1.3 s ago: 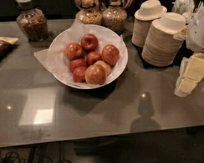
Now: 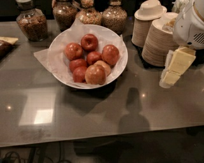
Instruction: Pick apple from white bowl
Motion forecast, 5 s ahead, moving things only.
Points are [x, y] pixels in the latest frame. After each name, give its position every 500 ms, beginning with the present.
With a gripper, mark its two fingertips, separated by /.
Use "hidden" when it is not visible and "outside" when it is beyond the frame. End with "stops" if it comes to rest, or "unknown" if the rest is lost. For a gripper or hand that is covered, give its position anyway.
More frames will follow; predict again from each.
robot gripper: [164, 85]/[163, 29] [155, 80]/[154, 26] [150, 78]/[150, 25] [140, 72]/[140, 25] [130, 61]/[129, 31] [124, 62]/[122, 27] [117, 62]/[114, 24] [111, 61]/[107, 27] [108, 62]/[103, 31] [110, 65]/[104, 35] [112, 66]/[106, 37]

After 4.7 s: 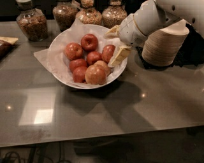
red apple: [110, 55] [110, 55] [110, 55] [110, 55] [110, 55] [110, 55] [110, 55] [108, 49] [106, 43] [104, 42] [104, 43]
robot gripper: [111, 66]/[105, 37] [113, 66]/[106, 38] [115, 67]/[108, 39] [114, 67]/[108, 41] [113, 64]/[108, 44] [113, 64]/[108, 44] [113, 64]/[108, 44] [110, 59]/[107, 38] [108, 54]/[105, 32] [106, 54]/[100, 31] [107, 55]/[100, 32]

